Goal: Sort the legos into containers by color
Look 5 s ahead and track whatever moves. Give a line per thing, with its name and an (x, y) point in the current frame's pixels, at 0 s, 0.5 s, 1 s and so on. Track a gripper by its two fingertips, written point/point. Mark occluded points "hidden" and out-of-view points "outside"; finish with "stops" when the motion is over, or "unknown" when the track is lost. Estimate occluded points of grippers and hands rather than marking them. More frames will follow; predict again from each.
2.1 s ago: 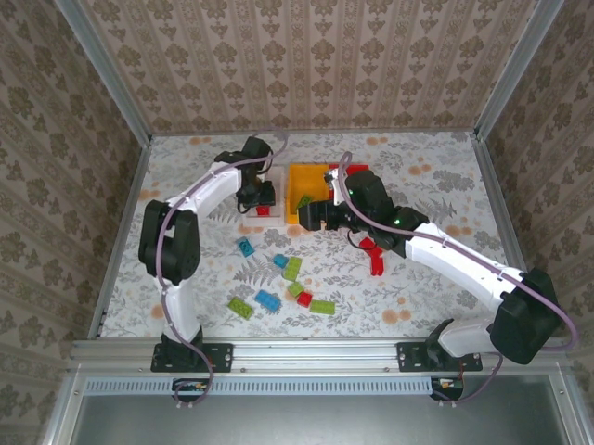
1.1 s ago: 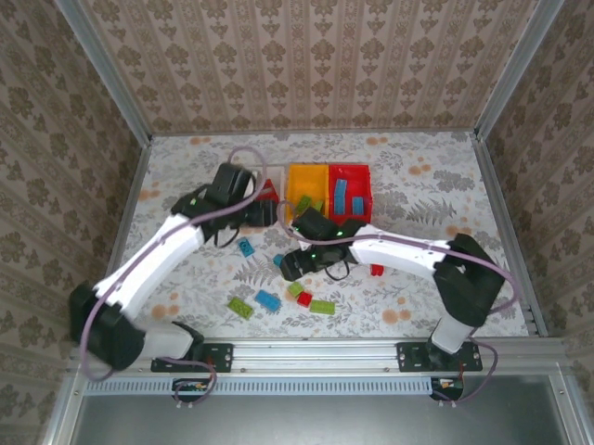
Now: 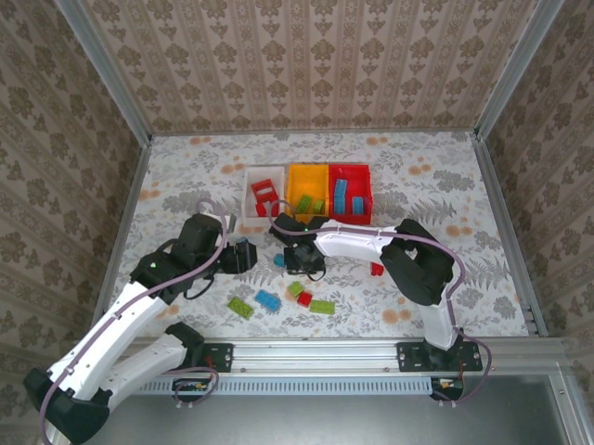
red lego brick: (377, 266) (377, 266) (377, 266) (377, 266) (377, 266) (377, 266) (377, 266) (369, 268) hidden hidden (263, 203)
robot's left gripper: (233, 252)/(253, 252) (245, 234)/(265, 234) (253, 223)/(274, 224) (252, 229)/(272, 229) (248, 248)/(269, 246) (337, 247)/(359, 255) (365, 260)/(389, 269) (364, 264)/(376, 268) (284, 218)/(297, 218) (251, 199)/(261, 199) (250, 199)/(265, 200)
robot's right gripper: (296, 270)/(304, 269) (309, 212)/(317, 212) (300, 191)/(309, 192) (298, 190)/(313, 191) (325, 216)/(344, 213) (394, 218)/(424, 224) (424, 216)/(460, 225) (419, 221)/(454, 228) (380, 223)/(408, 224) (330, 238)/(355, 234) (332, 235)/(358, 232)

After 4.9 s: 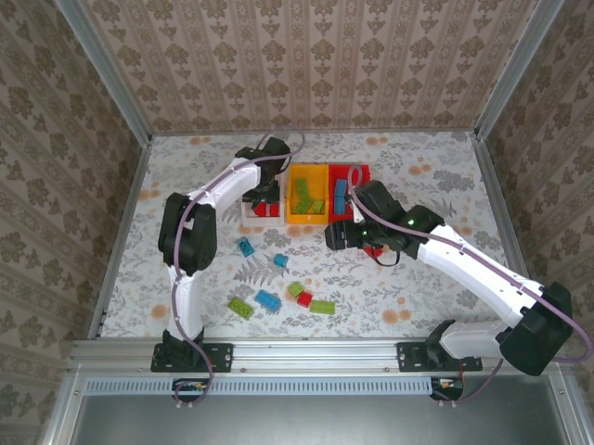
small blue lego brick: (280, 261) (280, 261) (280, 261) (280, 261) hidden hidden hidden (353, 191) hidden hidden hidden
robot's left gripper: (251, 199)/(265, 200) (254, 192)/(273, 194) (217, 218)/(240, 215) (208, 243)/(230, 239) (207, 247)/(229, 243) (231, 237)/(252, 235) (275, 205)/(295, 204) (300, 207)/(320, 211) (322, 222)/(343, 227) (354, 244)/(379, 243) (358, 255)/(380, 246)
robot's right gripper: (331, 237)/(357, 233) (331, 238)/(357, 233) (286, 271)/(310, 259) (267, 258)/(291, 258) (276, 259)/(287, 260) (315, 218)/(324, 219) (344, 183)/(353, 183) (342, 183)/(360, 184) (366, 174)/(389, 177) (405, 213)/(432, 219) (412, 223)/(440, 228)

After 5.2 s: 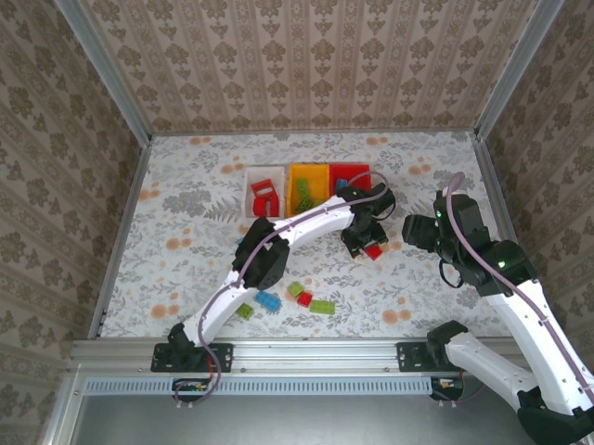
red lego brick: (370, 248) (332, 230) (293, 212) (268, 201) (263, 202) (259, 203) (257, 204) hidden hidden (257, 204) (257, 204)
robot's left gripper: (360, 255)/(377, 247) (354, 258)/(361, 254) (277, 221)/(285, 217) (266, 200)/(273, 199) (260, 203)/(267, 202) (260, 193)/(274, 194) (263, 201)/(273, 203) (254, 209)/(262, 210) (256, 201)/(268, 202) (240, 245)/(259, 242) (238, 253)/(256, 247)
robot's right gripper: (412, 223)/(440, 228) (409, 224)/(438, 229) (373, 227)/(398, 227) (348, 223)/(372, 220) (347, 222)/(372, 219) (347, 222)/(372, 219) (349, 221)/(373, 219) (348, 222)/(373, 219) (322, 272)/(344, 260) (316, 317)/(333, 295) (319, 310)/(326, 300)

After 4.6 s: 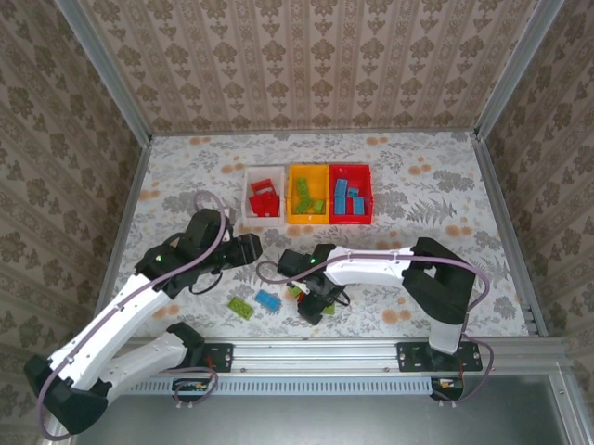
green lego brick: (322, 307) (324, 307) (329, 229) (321, 201) (316, 191) hidden hidden (316, 191) stops
robot's left gripper: (239, 249)/(257, 245) (240, 251)/(257, 246) (259, 235)/(277, 231) (267, 216)/(286, 214) (241, 236)/(262, 230) (224, 249)/(245, 238) (229, 245)/(249, 234) (233, 250)/(252, 240) (239, 266)/(261, 256) (222, 318)/(241, 299) (231, 314)/(238, 306)
robot's right gripper: (315, 316)/(330, 295) (320, 309)/(326, 300) (328, 236)/(337, 232) (308, 177)/(316, 177) (299, 175)/(317, 175) (257, 202)/(275, 193) (302, 225)/(322, 216) (293, 252)/(313, 242) (295, 260)/(315, 250) (289, 276)/(306, 262) (289, 279)/(305, 264)

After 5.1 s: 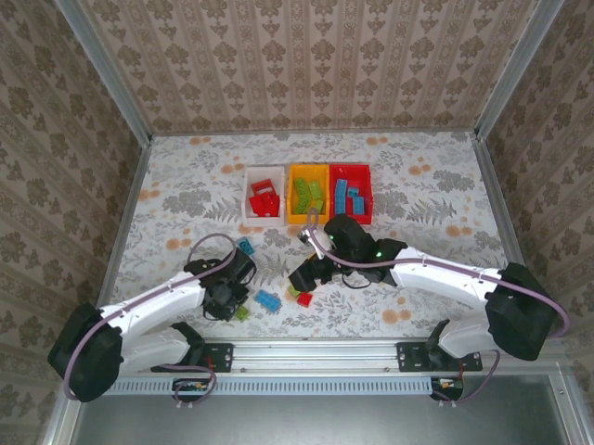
green lego brick: (237, 309) (278, 233) (307, 198) (312, 203) stops
robot's left gripper: (231, 311)/(237, 303) (279, 225)/(288, 221) (302, 191)/(311, 190) (298, 192)/(316, 189) (227, 232)/(247, 227) (197, 281)/(217, 272) (197, 281)/(217, 272) (209, 275)/(229, 267) (271, 252)/(291, 252) (296, 252)/(316, 259) (297, 274)/(317, 285)
robot's right gripper: (289, 279)/(306, 263) (325, 235)/(348, 227) (335, 233)/(359, 228) (324, 251)/(347, 241) (262, 272)/(283, 253) (240, 260)/(261, 245) (240, 251)/(251, 244) (261, 256)/(267, 251) (343, 208)/(352, 206) (342, 204)/(352, 203) (334, 202)/(356, 199)

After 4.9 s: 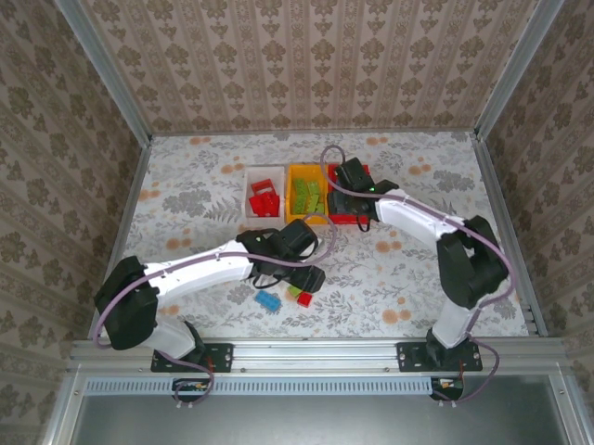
small red lego brick: (304, 299) hidden hidden hidden hidden hidden (261, 191) stops
large blue lego brick: (267, 300) (267, 300) (267, 300) (267, 300) (267, 300) (267, 300) (267, 300) (267, 300) (267, 300) (275, 290) (282, 279)
robot's left gripper: (297, 271)/(317, 282) (291, 301)/(312, 309) (288, 307)/(311, 313) (301, 301)/(311, 304) (295, 265)/(305, 266) (257, 201)/(266, 199) (252, 190)/(267, 186) (244, 191)/(264, 186) (216, 261)/(235, 252) (193, 288)/(210, 276) (197, 284)/(213, 272)
robot's right gripper: (335, 203)/(356, 201) (337, 226)/(360, 220) (346, 246)/(368, 240) (353, 254)/(374, 250) (355, 259)/(376, 253) (322, 248)/(341, 241) (315, 246)/(335, 238) (296, 290)/(311, 270) (280, 317)/(290, 291) (260, 315)/(270, 293) (265, 301)/(268, 294)

